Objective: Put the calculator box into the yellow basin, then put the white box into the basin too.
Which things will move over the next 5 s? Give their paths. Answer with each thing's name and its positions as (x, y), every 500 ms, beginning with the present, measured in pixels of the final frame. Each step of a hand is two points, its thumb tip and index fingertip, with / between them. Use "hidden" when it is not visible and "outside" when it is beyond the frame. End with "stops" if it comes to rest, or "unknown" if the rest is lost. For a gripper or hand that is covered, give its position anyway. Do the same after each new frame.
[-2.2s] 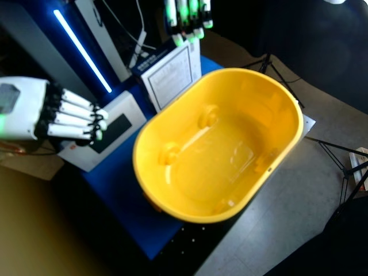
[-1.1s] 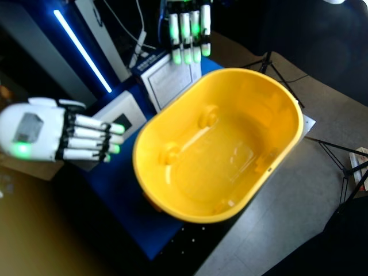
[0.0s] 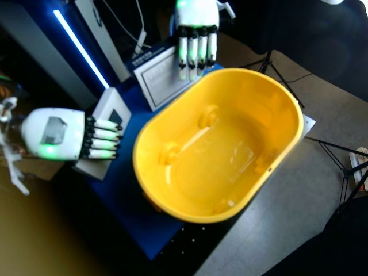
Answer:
blue and white calculator box: (167, 74) (173, 69) (167, 51) (168, 48) (171, 49) (194, 51) (224, 53) (229, 66) (212, 81) (205, 97) (198, 112)
white box: (102, 134) (103, 129) (103, 125) (107, 127) (110, 132) (114, 135) (121, 132) (124, 131) (120, 133) stops
left robot hand: (101, 121)/(121, 129) (97, 118)/(119, 124) (96, 113)/(119, 118) (99, 116)/(123, 121) (103, 121)/(127, 126) (108, 125)/(131, 131) (116, 123)/(138, 128) (119, 122)/(141, 126) (114, 123)/(137, 129) stops
right robot hand: (175, 52)/(182, 79) (182, 46)/(190, 65) (177, 27)/(186, 42) (178, 22)/(187, 36) (181, 20)/(191, 34) (201, 17)/(213, 31) (221, 17)/(234, 29) (221, 28)/(238, 42) (207, 45)/(230, 66) (206, 57)/(237, 93) (206, 70)/(245, 120)

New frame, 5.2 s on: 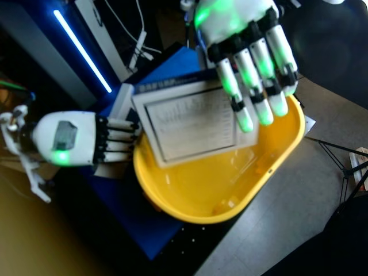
blue and white calculator box: (195, 118) (207, 137) (219, 156) (228, 171) (230, 168) (232, 164) stops
white box: (120, 132) (114, 122) (108, 111) (101, 103) (91, 108) (94, 120) (108, 112) (146, 106) (189, 97) (210, 94) (219, 91)
yellow basin: (219, 146) (219, 146) (219, 146) (219, 146) (221, 143) (223, 140) stops
left robot hand: (115, 122)/(139, 129) (107, 111)/(132, 114) (99, 99)/(125, 100) (90, 89)/(119, 89) (81, 91)/(113, 93) (86, 101)/(122, 104) (104, 90)/(142, 89) (141, 81)/(175, 80) (186, 68)/(220, 64) (197, 62)/(255, 43) (180, 71)/(266, 26)
right robot hand: (206, 75)/(248, 131) (226, 74)/(273, 113) (247, 74)/(299, 95) (263, 75)/(319, 84) (262, 86)/(317, 97) (260, 91)/(310, 105) (253, 90)/(313, 107) (265, 71)/(327, 82) (268, 51)/(337, 51) (267, 44)/(344, 42) (265, 45)/(347, 44)

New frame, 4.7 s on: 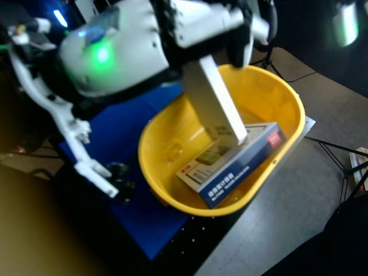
white box: (212, 95) (224, 88) (219, 92) stops
left robot hand: (193, 60)/(266, 33) (171, 78)/(266, 22) (127, 91)/(224, 17) (61, 100)/(123, 38) (0, 106)/(11, 66) outside outside outside outside outside outside
right robot hand: (266, 44)/(347, 44) (265, 45)/(348, 44) (266, 37)/(336, 36) outside outside outside outside outside outside outside outside

